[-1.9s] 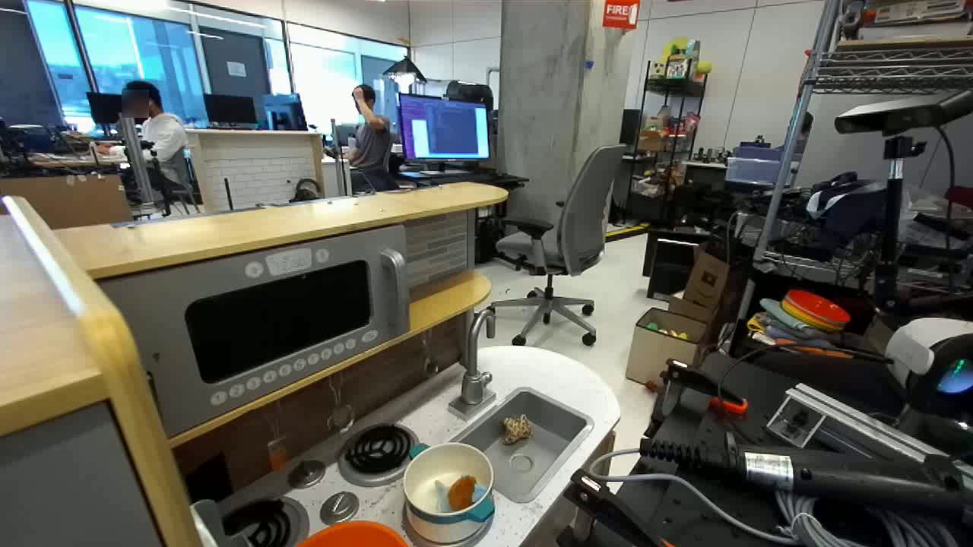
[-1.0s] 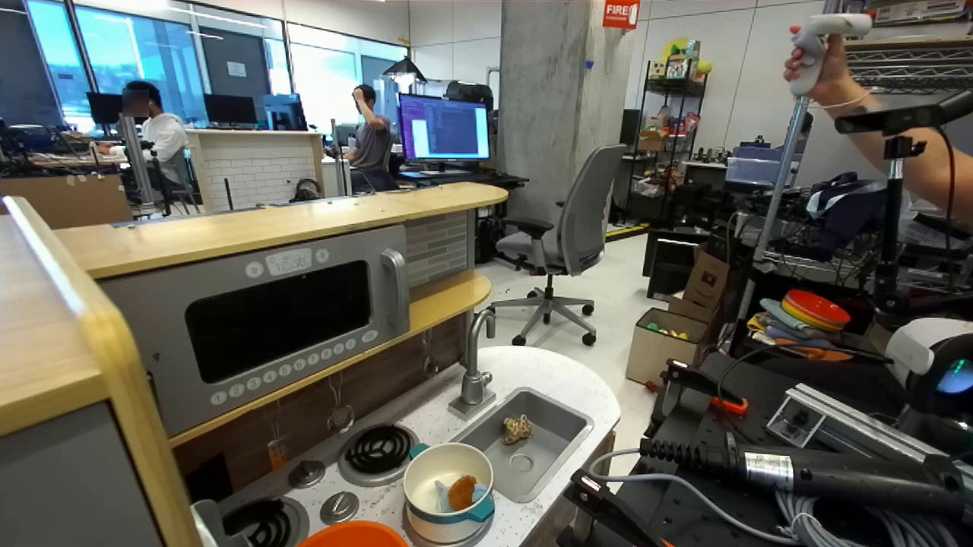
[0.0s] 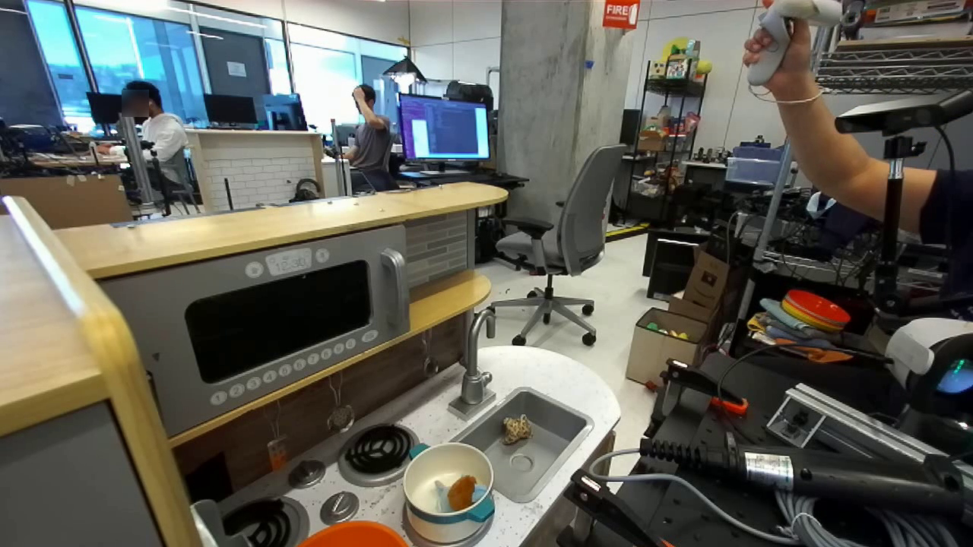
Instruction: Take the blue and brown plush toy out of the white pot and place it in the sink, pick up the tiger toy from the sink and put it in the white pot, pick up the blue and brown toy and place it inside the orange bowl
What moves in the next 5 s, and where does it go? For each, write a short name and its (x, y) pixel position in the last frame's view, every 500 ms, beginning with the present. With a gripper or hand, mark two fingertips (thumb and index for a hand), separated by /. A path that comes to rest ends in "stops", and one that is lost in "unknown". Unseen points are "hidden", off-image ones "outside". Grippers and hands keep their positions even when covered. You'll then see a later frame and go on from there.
operator's hand holding controller: (797, 18)/(763, 3) (775, 65)/(746, 51) (753, 115)/(728, 101) (730, 177)/(703, 163) (707, 239)/(677, 225) (687, 271)/(659, 258) (668, 292)/(643, 280) (658, 302)/(634, 290) stops
gripper: outside outside (631, 79)/(627, 66) (598, 229)/(602, 261) (591, 316)/(601, 365) (572, 385)/(586, 439) (536, 431)/(547, 486) (506, 456)/(511, 511) (483, 468)/(480, 522) (476, 452)/(467, 501) (479, 446)/(465, 494)

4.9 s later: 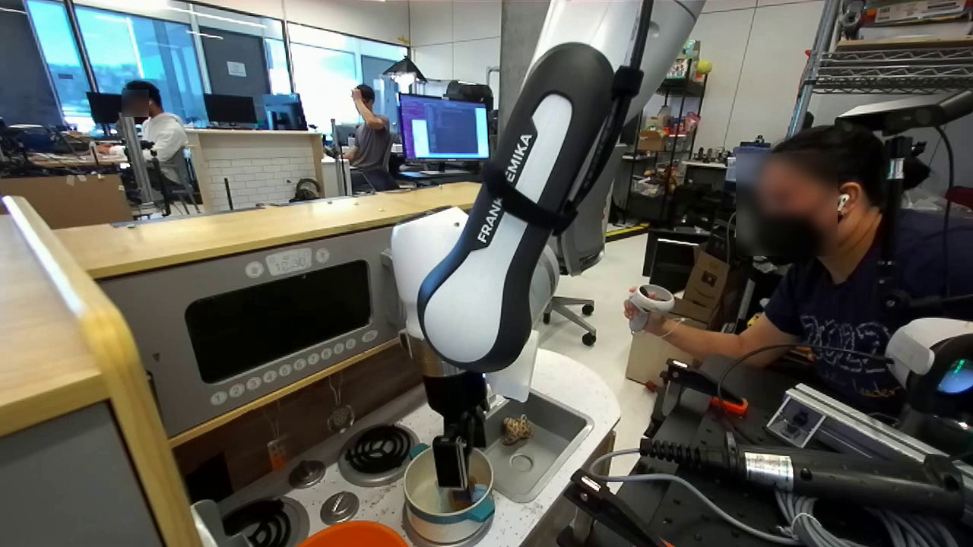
blue and brown plush toy: (458, 494) (458, 494) (458, 494) (459, 498) (462, 496) (461, 500) (461, 505) (471, 491) (485, 470) (499, 450) (532, 420)
operator's hand holding controller: (655, 298)/(632, 290) (647, 300)/(625, 294) (645, 310)/(622, 304) (643, 301)/(622, 296) (645, 307)/(622, 302) (646, 316)/(623, 310) (641, 311)/(620, 308) (660, 295)/(639, 288) (686, 274)/(666, 263) (713, 254)/(693, 237) (726, 253)/(706, 240)
gripper: (479, 446)/(465, 495) (478, 440)/(458, 486) (472, 454)/(452, 504) (465, 459)/(444, 511) (463, 448)/(441, 496) (460, 467)/(441, 522) (461, 483)/(449, 524) (460, 492)/(458, 499) (458, 485)/(457, 487) (485, 450)/(484, 452) (516, 416)/(516, 418)

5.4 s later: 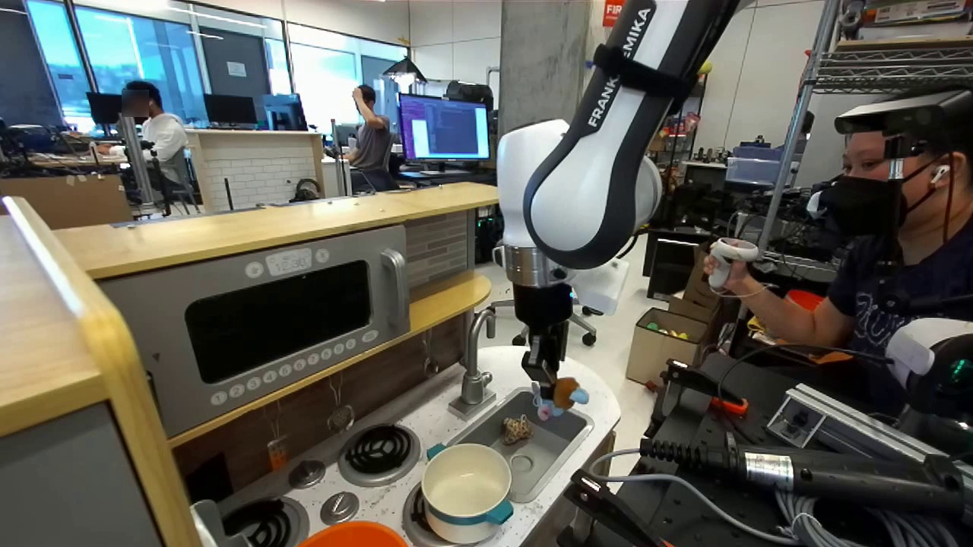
blue and brown plush toy: (559, 397) (575, 394) (559, 416) (547, 433) (535, 451) stops
operator's hand holding controller: (736, 254)/(716, 243) (706, 282)/(686, 276) (686, 301)/(666, 298) (686, 300)/(664, 296) (686, 300)/(662, 294) (715, 282)/(689, 273) (747, 262)/(721, 250) (744, 260)/(719, 250) (733, 269)/(710, 262) (718, 289)/(696, 283) (696, 304)/(676, 299)
gripper: (556, 391)/(555, 393) (569, 392)/(568, 393) (552, 413)/(551, 415) (538, 426)/(537, 428) (528, 424)/(526, 428) (534, 415)/(526, 439) (557, 393)/(547, 425) (584, 378)/(575, 410) (589, 366)/(577, 397) (579, 362)/(565, 392) (575, 384)/(559, 414)

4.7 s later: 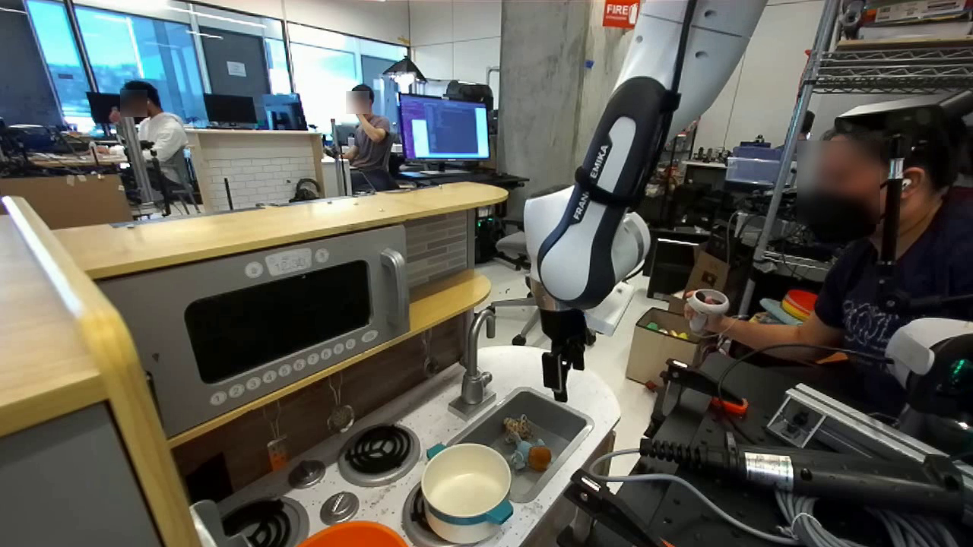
spotted tiger toy: (517, 428) (517, 428) (517, 428) (517, 428) (517, 428) (517, 428) (515, 428) (517, 428) (531, 440) (544, 437) (551, 415)
operator's hand holding controller: (707, 299)/(686, 293) (687, 308)/(667, 305) (679, 313)/(660, 310) (672, 317)/(654, 315) (668, 320)/(649, 318) (669, 313)/(649, 309) (684, 311)/(664, 304) (690, 317)/(670, 310) (720, 315)/(698, 309) (745, 286)/(724, 275) (764, 260)/(740, 248)
gripper: (579, 370)/(563, 399) (566, 396)/(551, 427) (544, 415)/(528, 447) (537, 411)/(521, 441) (541, 415)/(525, 446) (541, 420)/(524, 451) (518, 410)/(502, 441) (517, 416)/(505, 440) (523, 444)/(520, 450) (534, 442)/(533, 446) (540, 416)/(538, 420)

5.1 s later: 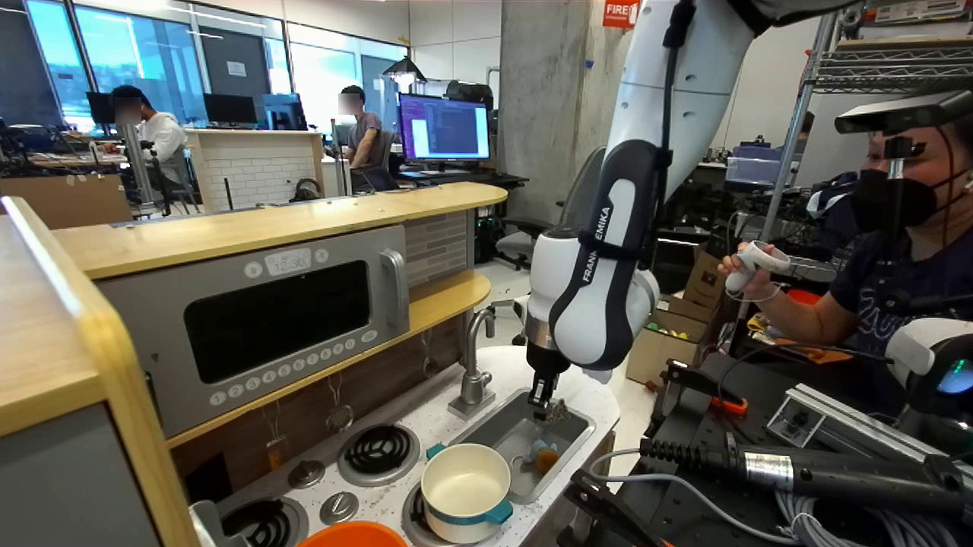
spotted tiger toy: (552, 412) (549, 412) (546, 414) (534, 431) (522, 448) (509, 462) (496, 473) (482, 484) (473, 491) (469, 494) (467, 495)
operator's hand holding controller: (766, 257)/(742, 245) (752, 245)/(730, 232) (735, 237)/(715, 225) (704, 260)/(683, 251) (673, 283)/(651, 276) (654, 297)/(631, 291) (661, 293)/(637, 286) (667, 290)/(642, 281) (684, 280)/(658, 269) (710, 264)/(684, 252) (721, 258)/(697, 247)
gripper: (542, 413)/(541, 417) (541, 408)/(540, 412) (526, 419)/(524, 424) (525, 443)/(524, 449) (506, 442)/(505, 448) (489, 472)/(487, 478) (468, 493)/(467, 499) (460, 492)/(457, 500) (464, 466)/(454, 504) (494, 419)/(481, 465) (534, 395)/(520, 436)

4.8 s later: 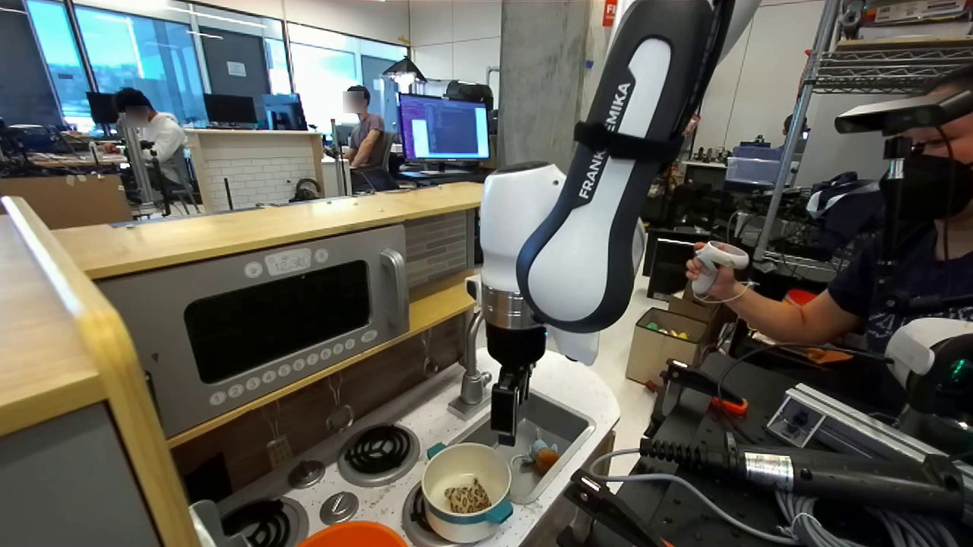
operator's hand holding controller: (721, 257)/(696, 245) (722, 261)/(698, 249) (719, 270)/(696, 262) (707, 292)/(685, 286) (695, 313)/(674, 310) (692, 320)/(672, 318) (689, 330)/(670, 329) (687, 335)/(668, 333) (700, 315)/(680, 312) (742, 277)/(718, 269) (775, 245)/(748, 232)
gripper: (523, 398)/(510, 440) (550, 397)/(535, 435) (563, 381)/(546, 414) (573, 373)/(556, 402) (574, 397)/(559, 427) (561, 423)/(547, 455) (562, 434)/(549, 467) (561, 449)/(549, 481) (553, 459)/(548, 473) (524, 432)/(522, 436) (523, 409)/(521, 414)

